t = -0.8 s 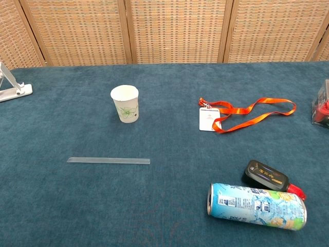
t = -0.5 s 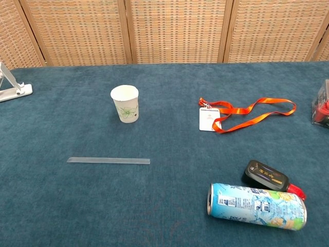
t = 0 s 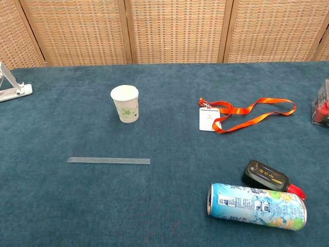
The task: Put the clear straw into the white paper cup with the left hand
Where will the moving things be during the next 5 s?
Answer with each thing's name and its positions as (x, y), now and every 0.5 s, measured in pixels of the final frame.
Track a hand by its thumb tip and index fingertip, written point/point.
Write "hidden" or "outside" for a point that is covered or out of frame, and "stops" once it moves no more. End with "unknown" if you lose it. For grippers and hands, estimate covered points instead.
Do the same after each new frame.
left robot hand: outside outside (44, 115)/(64, 82) (68, 122)/(84, 96) (99, 137)/(111, 118) (120, 152)/(127, 137) (126, 161)/(132, 149) (127, 162)/(133, 153) (128, 163)/(133, 156) (125, 165)/(129, 158) (122, 164)/(124, 159)

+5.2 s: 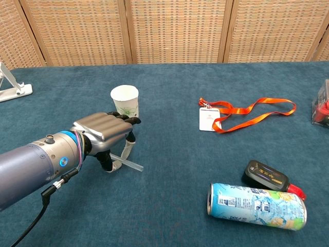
clear straw: (109, 155) (106, 134) (115, 93) (130, 55) (142, 54) (145, 63) (139, 72) (136, 80) (133, 82) stops
left robot hand: (121, 164)/(122, 159) (117, 140)/(119, 135) (125, 95)/(126, 89) (138, 50)/(138, 44) (149, 47)/(150, 42) (153, 56)/(152, 51) (146, 65)/(145, 60) (138, 73)/(140, 67) (133, 77)/(132, 51) (107, 52)/(105, 20) (35, 69)/(40, 15)

